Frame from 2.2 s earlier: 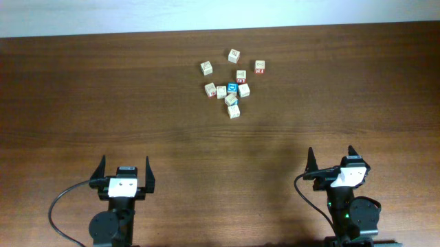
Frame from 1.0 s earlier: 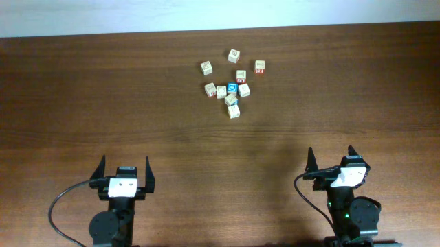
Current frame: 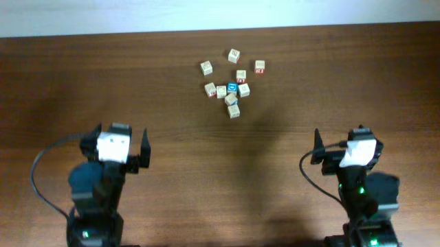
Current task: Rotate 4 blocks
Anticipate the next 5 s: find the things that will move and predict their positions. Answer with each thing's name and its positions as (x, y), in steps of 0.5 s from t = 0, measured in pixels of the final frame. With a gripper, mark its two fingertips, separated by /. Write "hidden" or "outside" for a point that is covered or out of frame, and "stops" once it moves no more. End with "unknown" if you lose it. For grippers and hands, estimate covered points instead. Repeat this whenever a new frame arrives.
cream wooden letter block: (234, 111) (234, 111) (234, 111) (234, 111) (234, 111) (234, 112) (235, 113) (236, 116) (245, 132) (247, 137) (247, 137)
robot's left gripper: (103, 127)/(144, 132) (105, 90)/(143, 97) (120, 76)/(155, 83) (120, 83)/(152, 77) stops
robot's right gripper: (317, 131)/(357, 127) (309, 96)/(347, 89) (289, 78)/(321, 73) (233, 84)/(255, 82) (227, 100)/(246, 98) (229, 107)/(242, 105) (225, 110)/(238, 106) (229, 112)/(236, 110) (244, 135)/(251, 135) (238, 121)/(250, 120) (245, 74)/(259, 72)

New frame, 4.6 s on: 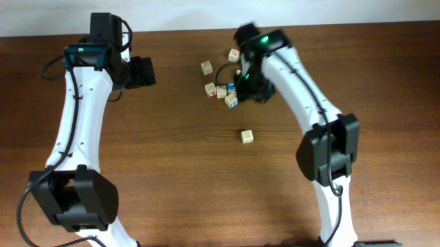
cream wooden letter block: hidden (244, 90) (245, 90) (246, 91) (250, 95) (261, 115) (259, 128) (257, 129) (258, 134) (258, 137) (258, 137)
robot's right gripper: (240, 102)/(254, 101) (245, 79)/(258, 76) (240, 83)/(255, 80) (240, 91)/(250, 89) (246, 98)/(253, 97) (257, 117)/(265, 116) (254, 129)/(262, 128) (252, 130)/(260, 128) (250, 137)/(264, 134) (236, 71)/(253, 70) (235, 71)/(246, 72)

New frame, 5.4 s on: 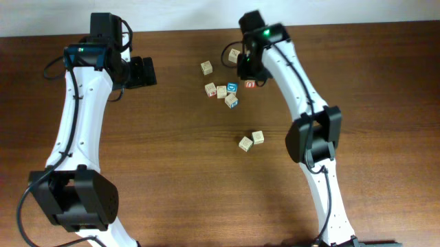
wooden block with red U: (250, 81) (277, 49) hidden (290, 86) (291, 89) (283, 111) (273, 140) (275, 145) stops
wooden block with red K: hidden (260, 67) (260, 67) (260, 67) (260, 67) (260, 67) (260, 67) (260, 67) (260, 67) (261, 68) (274, 91)
robot's right gripper: (245, 77)/(254, 78) (289, 69)/(302, 68) (271, 129)/(283, 128) (279, 87)/(295, 85) (284, 87)/(295, 84) (280, 119)/(286, 120) (265, 139)/(286, 139) (254, 74)/(277, 73) (252, 58)/(273, 58) (255, 62)/(265, 63) (267, 89)/(275, 90)

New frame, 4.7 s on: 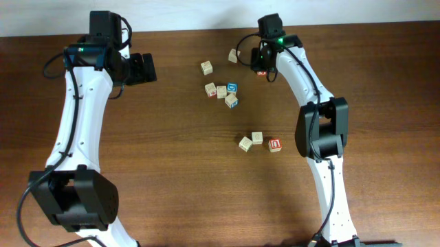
cream wooden letter block: (245, 143) (245, 143) (245, 143) (245, 143) (245, 143) (245, 143) (245, 143) (243, 143) (239, 142) (230, 142) (227, 140)
wooden block with red U: (275, 145) (275, 145) (275, 145) (275, 145) (275, 145) (275, 145) (272, 145) (254, 149) (239, 158) stops
wooden block with red K: (261, 69) (283, 105) (291, 120) (300, 129) (308, 128) (316, 128) (300, 139) (265, 150) (250, 152) stops
robot's left gripper: (117, 80)/(151, 73) (117, 80)/(151, 73) (117, 80)/(151, 73) (116, 78)/(151, 71) (149, 82)/(175, 78) (159, 87)/(186, 85) (159, 87)/(187, 85) (159, 87)/(187, 85) (157, 87)/(186, 85) (138, 74)/(171, 75) (156, 81)/(186, 84)
robot's right gripper: (257, 65)/(265, 65) (278, 102)/(286, 102) (293, 94)/(302, 94) (285, 140)/(295, 141) (320, 118)/(329, 120) (316, 123)/(323, 125) (303, 133)/(310, 134) (263, 144)/(270, 145) (241, 141)/(247, 142) (227, 144)/(235, 145) (239, 126)/(247, 127)

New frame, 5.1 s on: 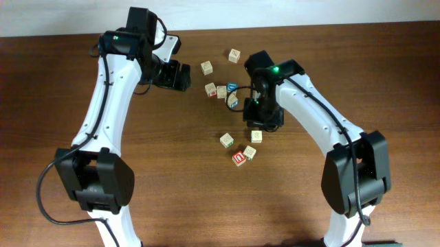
wooden block with red U: (239, 158) (236, 155) (233, 151) (230, 147) hidden hidden hidden hidden hidden (233, 137) (233, 137)
robot's left gripper: (160, 79)/(190, 84) (144, 75)/(177, 74) (126, 76)/(160, 72) (135, 76)/(169, 74) (154, 82)/(171, 80) (199, 115)/(203, 115) (216, 125)/(216, 125) (215, 133)/(215, 133) (219, 137)/(219, 137) stops
robot's right gripper: (250, 128)/(258, 129) (247, 170)/(249, 170) (239, 161)/(239, 161) (237, 150)/(237, 150) (236, 138)/(236, 139) (226, 154)/(226, 155) (234, 155)/(234, 155) (232, 147)/(232, 147) (235, 139)/(236, 139) (240, 136)/(241, 136) (262, 126)/(262, 126)

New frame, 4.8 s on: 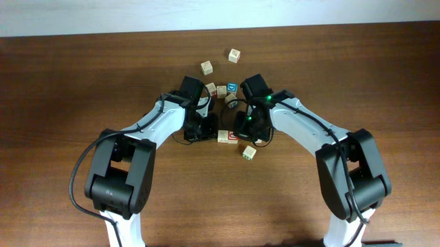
cream wooden letter block: (256, 137) (255, 137) (248, 137) (242, 137) (242, 138) (242, 138) (242, 138) (242, 138) (242, 138) hidden hidden
robot's right gripper: (240, 137)/(240, 137) (266, 133)/(266, 133) (254, 137)/(254, 137) (249, 136)/(249, 136) (252, 155)/(252, 155) (251, 165)/(251, 165) (251, 160)/(252, 160) (252, 160)/(252, 160) (262, 144)/(262, 144) (239, 148)/(239, 149) (248, 150)/(248, 150)

